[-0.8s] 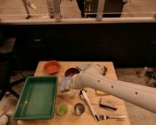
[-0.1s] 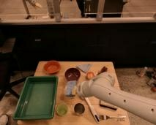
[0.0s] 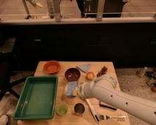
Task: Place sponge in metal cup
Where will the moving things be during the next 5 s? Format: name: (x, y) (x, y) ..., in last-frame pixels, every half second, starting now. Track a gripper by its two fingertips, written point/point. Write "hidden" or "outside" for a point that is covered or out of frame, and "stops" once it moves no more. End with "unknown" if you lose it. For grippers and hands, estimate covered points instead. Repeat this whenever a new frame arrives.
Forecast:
blue sponge: (72, 89) (75, 91) (77, 94) (78, 95) (78, 96) (78, 98) (79, 100) (79, 102) (79, 104) (79, 106) (79, 107)
robot's right gripper: (74, 94)/(73, 94) (77, 97)/(76, 96) (80, 100)/(79, 100) (80, 101)/(79, 101) (80, 101)/(79, 101) (82, 102)/(81, 102) (82, 104)/(81, 104) (82, 107)/(81, 107) (83, 109)/(82, 109) (83, 110)/(82, 110) (83, 111)/(82, 111)

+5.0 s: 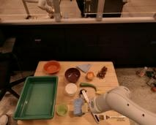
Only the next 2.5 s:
robot's right gripper: (83, 111)/(82, 111) (83, 111)/(82, 111) (83, 111)/(81, 111) (86, 111)/(78, 111) (90, 110)/(74, 112) (91, 110)/(74, 112)

